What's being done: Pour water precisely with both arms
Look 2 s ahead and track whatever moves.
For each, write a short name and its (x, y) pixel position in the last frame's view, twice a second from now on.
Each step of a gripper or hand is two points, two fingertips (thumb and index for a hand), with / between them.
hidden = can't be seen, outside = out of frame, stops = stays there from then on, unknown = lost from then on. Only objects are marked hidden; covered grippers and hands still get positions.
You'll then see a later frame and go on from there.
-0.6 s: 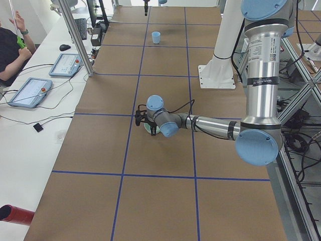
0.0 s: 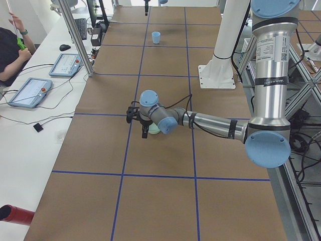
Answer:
stick with green handle: (15, 25) (14, 26) (9, 17) (8, 13) (15, 21)
hand on the right: (9, 20)/(10, 13) (9, 20)/(8, 14) (11, 20)/(9, 15) (14, 20)/(11, 16) (16, 22)/(12, 18)
robot's left gripper: (145, 135)/(147, 122) (128, 144)/(134, 130) (131, 165)/(137, 148) (135, 172)/(140, 155) (133, 170)/(137, 153)
robot's right gripper: (147, 16)/(147, 12) (147, 15)/(147, 11) (150, 12)/(151, 9) (153, 9)/(154, 6) (153, 9)/(155, 6)

